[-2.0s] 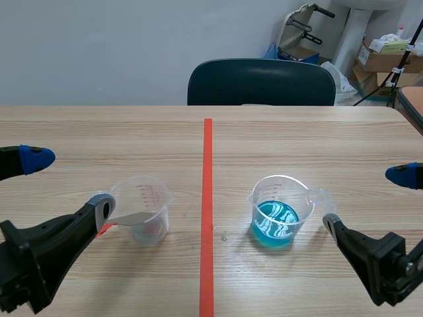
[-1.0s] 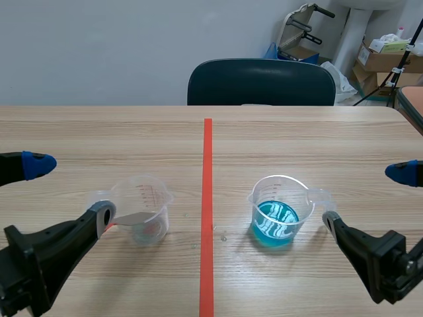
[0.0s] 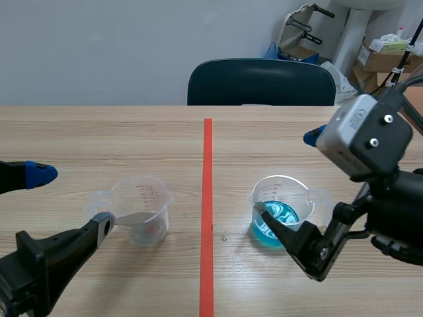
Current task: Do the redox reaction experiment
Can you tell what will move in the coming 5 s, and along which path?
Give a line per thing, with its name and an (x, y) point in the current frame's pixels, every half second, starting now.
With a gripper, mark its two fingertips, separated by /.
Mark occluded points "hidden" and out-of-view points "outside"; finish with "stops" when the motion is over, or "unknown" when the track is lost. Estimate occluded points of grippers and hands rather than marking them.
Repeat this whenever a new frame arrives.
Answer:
metal strip with red tape tab: (124, 221) (124, 221) (124, 219) (125, 216) (125, 212) (124, 197) (122, 175) (119, 153) (100, 116) (100, 106) (103, 109)
robot's left gripper: (53, 179)/(105, 216) outside/(22, 197) outside outside outside outside outside outside outside stops
robot's right gripper: (265, 201)/(312, 141) (201, 212)/(235, 134) (158, 237)/(180, 155) (113, 239)/(131, 159) (94, 225)/(112, 148) (103, 187)/(104, 182) (119, 155)/(119, 154) (91, 102)/(92, 100) (69, 46)/(70, 45) (65, 30)/(66, 29) (69, 36)/(70, 34)

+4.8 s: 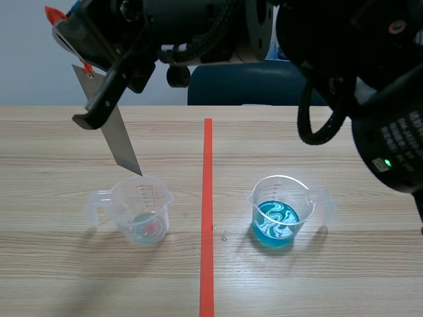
metal strip with red tape tab: (101, 107) (105, 111) (105, 111) (105, 111) (105, 111) (105, 111) (105, 111) (105, 111) (107, 111) (111, 112) (116, 112)
robot's right gripper: (65, 31)/(66, 30) (70, 37)/(71, 36) (70, 37)/(71, 36) (70, 37)/(71, 36) (70, 37)/(71, 36) (70, 37)/(71, 36) (70, 37)/(71, 36) (69, 37)/(71, 36) (69, 37)/(71, 36) (69, 37)/(71, 36) (85, 39)/(87, 38)

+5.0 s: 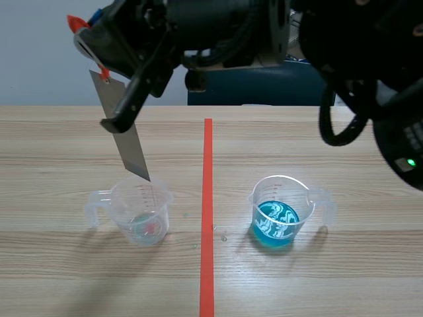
metal strip with red tape tab: (116, 112) (182, 112) (249, 111) (302, 111) stops
robot's right gripper: (85, 39)/(87, 38) (211, 35)/(212, 34) (299, 30)/(299, 29) (311, 42)/(311, 41) stops

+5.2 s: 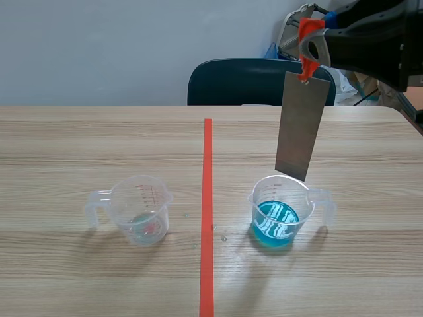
robot's left gripper: outside outside outside (93, 118)/(93, 118) (190, 129)/(190, 129) (228, 149)/(228, 149) (246, 150)/(246, 150) (246, 150)/(246, 150) (220, 172)/(220, 172) (211, 189)/(211, 189) (179, 188)/(196, 206)

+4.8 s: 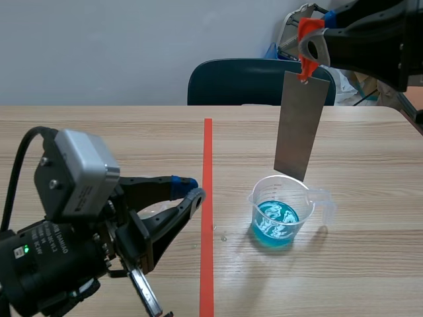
robot's left gripper: (193, 188)/(196, 190) (154, 176)/(208, 231) (152, 171)/(208, 225) (152, 171)/(208, 225) (153, 177)/(207, 231) stops

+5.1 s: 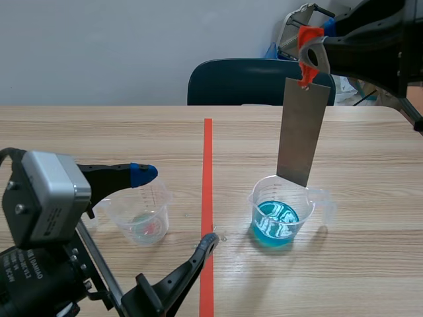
metal strip with red tape tab: (301, 118) (294, 138) (287, 159) (281, 177) (279, 183) (277, 188) (276, 193) stops
robot's right gripper: (309, 48)/(310, 47) (298, 66)/(298, 65) (289, 99)/(289, 98) (276, 141)/(277, 140) (274, 162)/(274, 161) stops

